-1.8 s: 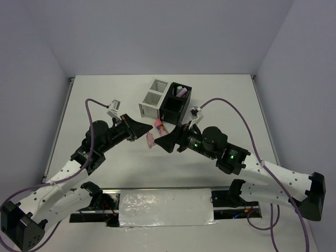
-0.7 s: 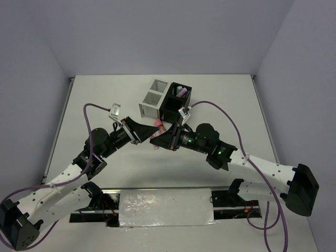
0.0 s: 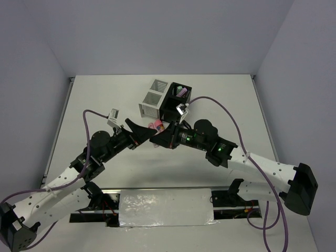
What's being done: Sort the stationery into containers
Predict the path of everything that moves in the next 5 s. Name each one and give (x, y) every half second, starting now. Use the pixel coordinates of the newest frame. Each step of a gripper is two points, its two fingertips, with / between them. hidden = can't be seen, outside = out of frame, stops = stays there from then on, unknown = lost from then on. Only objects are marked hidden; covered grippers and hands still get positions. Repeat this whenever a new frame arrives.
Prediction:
pink highlighter: (154, 135) (150, 140) (149, 142) (149, 141) (149, 141) (146, 138) (139, 132) (136, 131) (140, 130) (150, 118) (161, 93)
robot's left gripper: (149, 134)/(156, 130) (149, 126)/(152, 124) (147, 123)/(148, 123) (147, 122)/(148, 122) (146, 123)/(147, 122) (146, 122)/(147, 122) (138, 117)/(138, 117) (133, 115)/(134, 115) (141, 118)/(142, 118) (132, 115)/(145, 112) (110, 110)/(129, 108)
robot's right gripper: (150, 139)/(152, 138) (147, 145)/(148, 144) (148, 146)/(149, 146) (147, 145)/(148, 144) (147, 145)/(148, 145) (147, 143)/(148, 143) (136, 133)/(138, 132) (132, 132)/(133, 131) (136, 131)/(137, 130) (142, 121)/(143, 120) (161, 99)/(163, 98)

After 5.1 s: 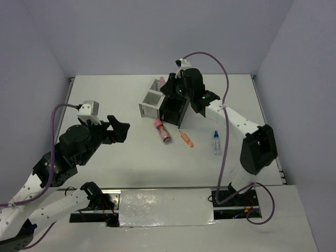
pink highlighter: (163, 85) (158, 78) (159, 82) (159, 88) hidden hidden hidden hidden hidden hidden hidden
orange highlighter: (186, 139) (186, 139) (186, 139) (186, 139) (186, 139) (186, 139) (186, 139) (186, 139) hidden hidden (155, 148)
robot's left gripper: (110, 123)/(129, 123) (109, 133)/(127, 135) (109, 133)/(127, 135) (108, 133)/(127, 135) (99, 133)/(118, 132) (99, 133)/(119, 132) (100, 133)/(119, 132) (101, 133)/(121, 132) (101, 133)/(120, 133) (107, 133)/(125, 132) (135, 130)/(147, 130)
robot's right gripper: (161, 89)/(163, 89) (156, 77)/(158, 77) (157, 81)/(160, 80) (155, 81)/(165, 78) (182, 118)/(193, 115) (187, 140)/(195, 136) (184, 142)/(193, 139) (182, 143)/(190, 140) (182, 143)/(186, 142) (174, 156)/(178, 155) (156, 156)/(160, 154)

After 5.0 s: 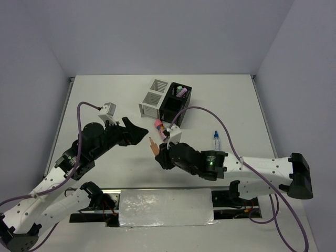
orange highlighter: (155, 148) (151, 143) (148, 142) (145, 146) (149, 141) (151, 139) (150, 138) (149, 136) (151, 134) (146, 139) (145, 142)
robot's left gripper: (134, 130)/(147, 130) (144, 130)/(153, 130) (149, 129)/(151, 129) (144, 132)/(146, 131) (149, 127)/(150, 127) (150, 125)/(150, 125) (152, 128)/(152, 128) (148, 123)/(153, 122) (142, 127)/(149, 122) (147, 128)/(152, 125) (143, 121)/(144, 120)
robot's right gripper: (156, 157)/(160, 155) (151, 149)/(155, 146) (149, 149)/(153, 146) (146, 155)/(151, 152) (152, 154)/(162, 148) (152, 145)/(158, 144) (148, 138)/(152, 138) (145, 135)/(146, 135) (151, 135)/(152, 135) (143, 140)/(144, 139) (146, 146)/(147, 145)

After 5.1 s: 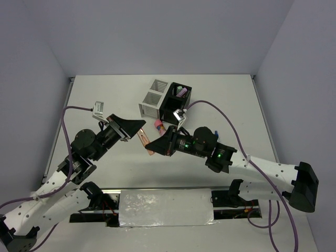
orange highlighter: (145, 142) (146, 142) (144, 140) (136, 136) (133, 124) (143, 102) (153, 79) (158, 75) (158, 86) (160, 89) (160, 90)
robot's left gripper: (143, 121)/(144, 120) (144, 120)/(145, 120) (144, 121)/(145, 120) (135, 113)/(135, 113) (133, 121)/(134, 121) (134, 115)/(136, 114) (110, 96)/(130, 91) (108, 125)/(127, 124) (114, 130)/(132, 130) (146, 137)/(163, 134) (154, 137)/(170, 132)
robot's right gripper: (146, 146)/(147, 145) (146, 146)/(147, 145) (145, 145)/(146, 145) (128, 135)/(129, 134) (126, 135)/(127, 134) (129, 129)/(130, 128) (158, 81)/(160, 81) (158, 76)/(160, 76) (156, 80)/(165, 78) (189, 82)/(207, 82) (194, 120)/(210, 118)

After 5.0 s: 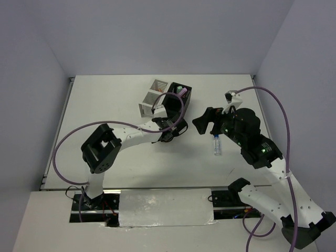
pink-capped colourful tube: hidden hidden (148, 151) (140, 150) (148, 137) (160, 109) (156, 100) (154, 101) stops
clear bottle with blue cap: (217, 143) hidden hidden (217, 143) (217, 143) (217, 143) (217, 143) (217, 143) (217, 143) (217, 143) (196, 144)
robot's left gripper: (154, 137)/(170, 132) (153, 139)/(162, 135) (147, 158)/(157, 160) (138, 151)/(145, 156) (137, 149)/(149, 156) (123, 143)/(142, 144) (114, 132)/(134, 133) (108, 138)/(128, 141) (104, 137)/(124, 139) (105, 137)/(125, 139) (112, 138)/(132, 140)
robot's right gripper: (194, 120)/(210, 118) (193, 122)/(209, 119) (168, 127)/(181, 124) (133, 142)/(149, 137) (137, 140)/(145, 138) (157, 81)/(165, 80) (151, 82)/(159, 80) (146, 87)/(161, 83) (195, 100)/(213, 103) (211, 141)/(225, 145) (204, 148)/(210, 148)

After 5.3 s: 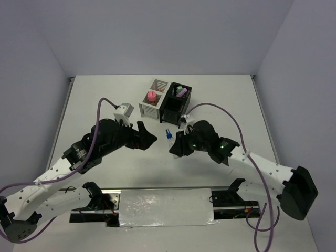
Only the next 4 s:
clear bottle with blue cap: (172, 144) (165, 148) (163, 149) (163, 140) (168, 115) (172, 105) (174, 108) stops
robot's left gripper: (141, 134)/(156, 137) (157, 135)/(169, 138) (161, 138)/(166, 140) (161, 137)/(164, 138) (165, 96)/(170, 97) (169, 90)/(173, 91) (160, 90)/(177, 91) (72, 121)/(94, 113) (67, 141)/(89, 134)
robot's right gripper: (170, 150)/(175, 148) (158, 159)/(161, 154) (161, 155)/(164, 151) (161, 155)/(170, 143) (185, 140)/(201, 133) (195, 143)/(211, 137) (198, 140)/(215, 134) (232, 129)/(252, 130) (241, 135)/(262, 135)

